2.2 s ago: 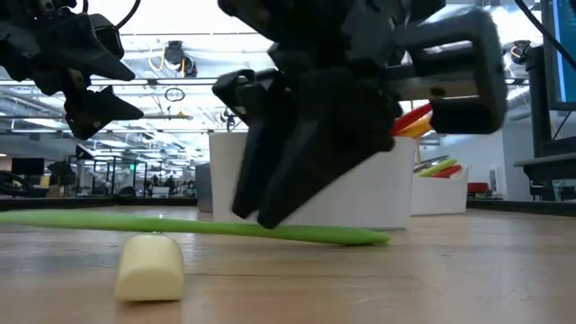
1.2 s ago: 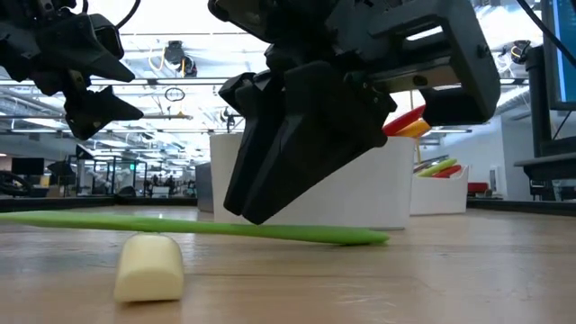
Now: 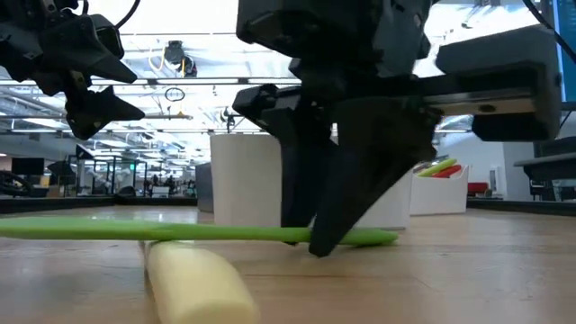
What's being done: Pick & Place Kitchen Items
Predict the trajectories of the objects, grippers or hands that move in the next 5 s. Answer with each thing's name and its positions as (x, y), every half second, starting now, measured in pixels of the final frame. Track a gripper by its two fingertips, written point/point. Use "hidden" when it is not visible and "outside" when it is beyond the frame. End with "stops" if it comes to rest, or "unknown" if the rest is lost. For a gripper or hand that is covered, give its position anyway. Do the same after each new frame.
green silicone spatula: (178, 232) (157, 235) (148, 229) (142, 229) (139, 230) (146, 234) (148, 235) (148, 235) (144, 186) (151, 157) (144, 147)
knife with pale yellow handle: (192, 283) (191, 293) (171, 293) (155, 293) (147, 293) (153, 293) (159, 293) (164, 293) (187, 273) stops
robot's right gripper: (290, 238)/(269, 230) (290, 237)/(272, 230) (269, 221)/(266, 220) (257, 215)/(256, 215) (256, 210)/(256, 210) (276, 219)/(257, 212) (248, 230)/(217, 218) (225, 235)/(218, 232) (224, 197)/(221, 196) (229, 162)/(228, 161) (223, 154)/(222, 154)

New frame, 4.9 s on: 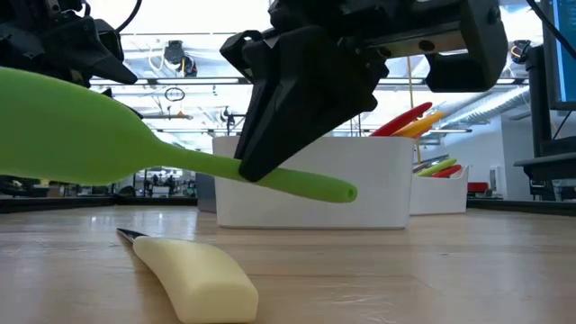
green silicone spatula: (146, 151) (147, 121) (201, 93) (287, 59) (349, 25) (372, 11) (344, 46) (346, 96) (336, 128) hidden hidden
robot's left gripper: (142, 116)/(136, 80) (140, 118)/(137, 79) (141, 119)/(135, 82) (115, 111)/(88, 68) (116, 109)/(84, 68) (122, 107)/(90, 70) (137, 112)/(117, 79) stops
robot's right gripper: (227, 157)/(226, 157) (220, 137)/(218, 136) (262, 120)/(261, 121) (270, 42)/(271, 45) outside outside (356, 23)/(357, 25) (327, 89)/(329, 91) (314, 124)/(319, 130) (320, 119)/(335, 134) (321, 72)/(329, 83)

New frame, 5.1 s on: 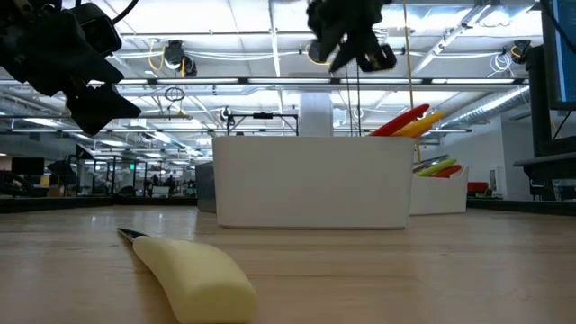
knife with pale yellow handle: (187, 273) (187, 273) (187, 273) (187, 273) (187, 273) (187, 273) (187, 273) (187, 273) (187, 273) (186, 273) (203, 269)
robot's left gripper: (140, 111)/(121, 78) (149, 82)/(132, 39) (158, 53)/(148, 7) (195, 54)/(197, 7) (174, 72)/(204, 16) (116, 67)/(198, 16) (124, 145)/(223, 89) (95, 179)/(205, 120) (105, 206)/(204, 162) (90, 256)/(211, 205) outside/(199, 314)
robot's right gripper: (321, 64)/(329, 75) outside/(340, 10) outside/(367, 3) outside/(412, 2) (451, 17)/(446, 27) (462, 12)/(456, 22) (469, 8)/(462, 17) stops

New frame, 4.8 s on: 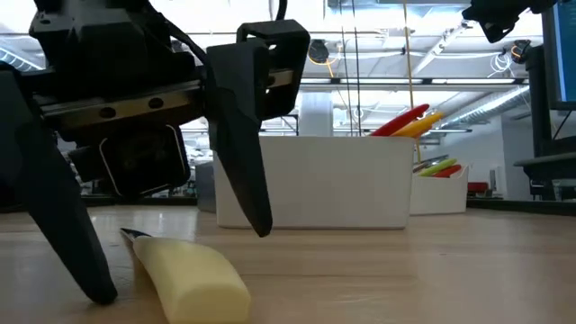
knife with pale yellow handle: (185, 274) (229, 261) (273, 249) (315, 243) (326, 241) stops
robot's left gripper: outside/(201, 308) outside (219, 300)/(223, 297) (168, 322)/(168, 322) (189, 228)/(189, 228) (255, 161)/(256, 160) (327, 82)/(346, 48) (378, 19)/outside (419, 132)/(434, 112) (353, 184)/(382, 167) (325, 199)/(355, 184)
robot's right gripper: (472, 5)/(464, 14) (472, 5)/(464, 14) (472, 4)/(464, 14) (472, 5)/(464, 15) (470, 20)/(463, 30) (468, 16)/(462, 26) stops

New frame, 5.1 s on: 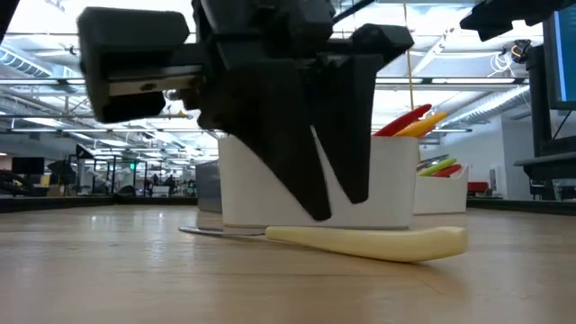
knife with pale yellow handle: (326, 241) (369, 246) (392, 249) (367, 277) (202, 256) (144, 249) (140, 254) (139, 256) (82, 235) (79, 156) (168, 38)
robot's left gripper: (320, 205)/(350, 189) (358, 279)/(389, 257) (319, 313)/(348, 297) outside (142, 257)/(165, 255) (122, 231)/(133, 231) (115, 250)/(151, 248) (86, 315)/(158, 305) (87, 312)/(112, 308) (74, 171)/(94, 171) (168, 31)/(179, 29)

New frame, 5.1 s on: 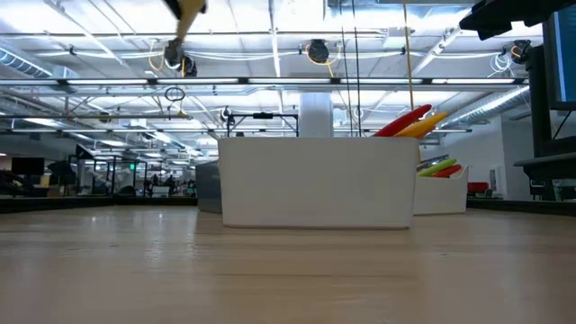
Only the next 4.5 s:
knife with pale yellow handle: (186, 16) (255, 67) (246, 87) (238, 107) (234, 128) (232, 148) hidden hidden hidden hidden
robot's left gripper: (185, 20)/(195, 18) (255, 64)/(261, 62) (257, 94)/(263, 94) (228, 104)/(234, 104) (236, 124)/(243, 124) (223, 142)/(233, 142) (224, 147)/(246, 146) (242, 103)/(269, 93) (222, 15)/outside outside
robot's right gripper: (470, 19)/(462, 25) (470, 19)/(462, 25) (471, 21)/(462, 26) (474, 30)/(465, 35) stops

